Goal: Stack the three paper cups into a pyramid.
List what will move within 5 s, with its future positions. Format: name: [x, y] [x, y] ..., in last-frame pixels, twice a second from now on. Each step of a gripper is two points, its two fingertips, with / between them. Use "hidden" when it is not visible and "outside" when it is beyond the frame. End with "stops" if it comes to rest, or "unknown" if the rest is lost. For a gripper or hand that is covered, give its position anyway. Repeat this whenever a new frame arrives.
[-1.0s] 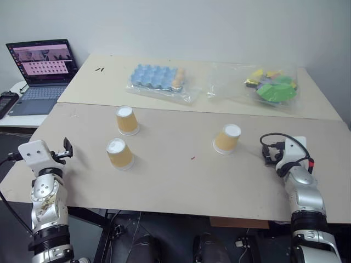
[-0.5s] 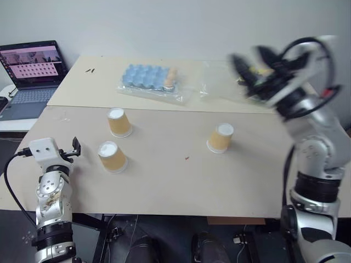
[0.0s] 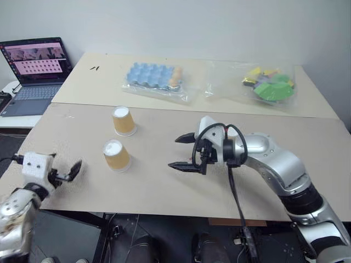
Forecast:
tan paper cup: [117, 156] [120, 155] [120, 156] [132, 151] [172, 150] [178, 152] [180, 151] [181, 151] [181, 151] [181, 151] [184, 153]
tan paper cup: [124, 122] [127, 121] [126, 121] [128, 120] [130, 120] [126, 121] [129, 120] [130, 119] [134, 115] [134, 115] [157, 155]
left gripper: [82, 159]/[55, 153] [123, 162]/[108, 143] [133, 156]/[123, 141] [146, 150]/[137, 136] [188, 154]/[179, 140] [184, 152]/[173, 131] [147, 135]/[131, 119] [133, 125]/[114, 116] [144, 115]/[127, 104] [139, 111]/[127, 105] [161, 157]/[153, 140]
right gripper: [168, 165]/[174, 141] [167, 159]/[175, 135] [170, 155]/[181, 133] [175, 146]/[187, 124] [180, 135]/[194, 113] [181, 135]/[195, 114] [189, 142]/[201, 122] [196, 148]/[208, 129] stops

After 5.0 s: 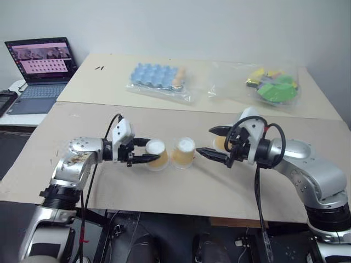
tan paper cup: [157, 155] [165, 155] [166, 149] [165, 149] stops
tan paper cup: [227, 139] [229, 140] [231, 140] [229, 139] [227, 139] [226, 139] [226, 139] [217, 121] [178, 130] stops
left gripper: [161, 157]/[153, 140] [169, 156]/[161, 140] [171, 151]/[163, 135] [165, 147]/[157, 126] [157, 142]/[149, 117] [154, 144]/[146, 119] [152, 148]/[145, 123] [150, 153]/[143, 128] [151, 153]/[143, 129] [151, 154]/[143, 129] [130, 143]/[114, 129]
right gripper: [195, 150]/[208, 130] [196, 148]/[210, 130] [199, 149]/[212, 130] [214, 152]/[229, 136] [234, 155]/[249, 143] [228, 144]/[244, 133] [221, 136]/[237, 126] [210, 119]/[227, 106] [173, 133]/[179, 110] [171, 134]/[177, 111] [199, 128]/[212, 108]

